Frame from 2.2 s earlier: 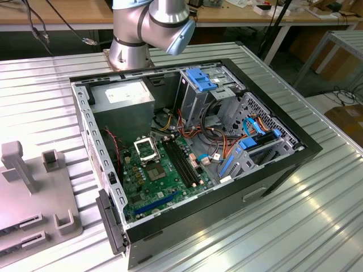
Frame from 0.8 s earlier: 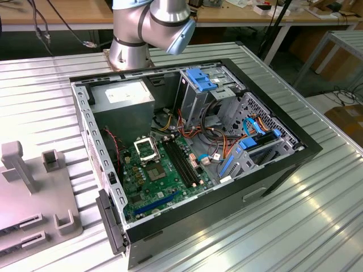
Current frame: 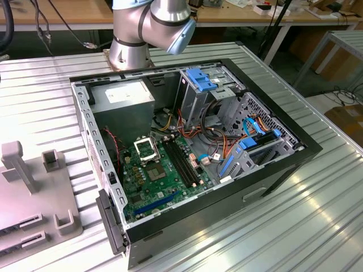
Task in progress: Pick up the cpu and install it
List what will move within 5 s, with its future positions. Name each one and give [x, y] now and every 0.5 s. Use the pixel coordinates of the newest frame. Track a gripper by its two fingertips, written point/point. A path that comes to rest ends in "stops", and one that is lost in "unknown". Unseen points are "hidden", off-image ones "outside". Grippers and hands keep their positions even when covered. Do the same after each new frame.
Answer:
gripper: outside outside outside outside outside outside [2, 129]/outside [8, 128]/outside [10, 128]/outside [14, 127]/outside [17, 126]/outside

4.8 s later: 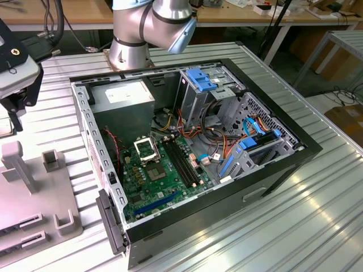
square silver CPU chip: [2, 128] [5, 127] [8, 127] [11, 126] [14, 126] [19, 125] [23, 124] [27, 123] [31, 122] [35, 121] [40, 121]
gripper: [16, 127]/outside [18, 126]/outside [23, 125]/outside [27, 125]/outside [30, 124]/outside [35, 123]/[4, 129] [40, 122]/[9, 128] [44, 121]/[13, 128] [47, 121]/[16, 127] [50, 120]/[20, 126] [54, 120]/[24, 126]

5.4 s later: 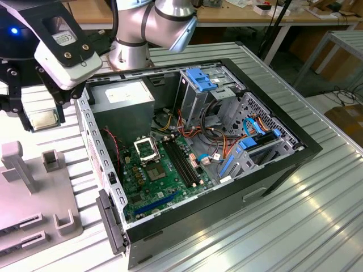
square silver CPU chip: [44, 120] [50, 119] [55, 118] [60, 117] [66, 117] [72, 116] [80, 114] [86, 113] [91, 112] [95, 112] [100, 111]
gripper: [59, 119]/[30, 125] [65, 118]/[36, 124] [69, 117]/[41, 123] [74, 117]/[47, 122] [79, 116]/[52, 121] [86, 114]/[60, 120] [92, 113]/[66, 118] [98, 112]/[73, 117] [102, 111]/[77, 116] [106, 111]/[82, 116] [112, 110]/[88, 114]

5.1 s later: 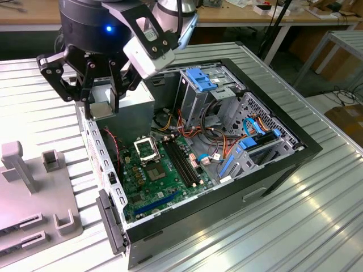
square silver CPU chip: [101, 110] [106, 110] [110, 110] [115, 109] [120, 109] [127, 108] [136, 106] [144, 105] [150, 104] [154, 104] [158, 104]
gripper: [112, 109]/[89, 114] [117, 109]/[94, 113] [122, 108]/[99, 112] [127, 108]/[104, 112] [129, 109]/[107, 113] [136, 107]/[115, 112] [144, 106]/[123, 110] [153, 104]/[133, 108] [159, 103]/[139, 107] [162, 103]/[143, 107] [165, 104]/[146, 108]

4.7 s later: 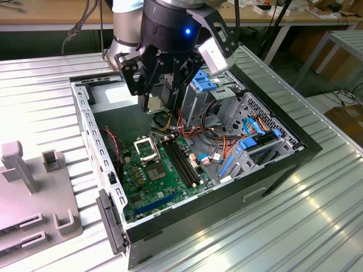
square silver CPU chip: [155, 104] [160, 104] [164, 104] [165, 104] [166, 104] [166, 104] [167, 105] [167, 106] stops
gripper: [163, 104]/[144, 108] [167, 104]/[148, 109] [172, 104]/[154, 108] [173, 104]/[154, 108] [173, 104]/[154, 108] [173, 104]/[155, 108] [174, 105]/[155, 110] stops

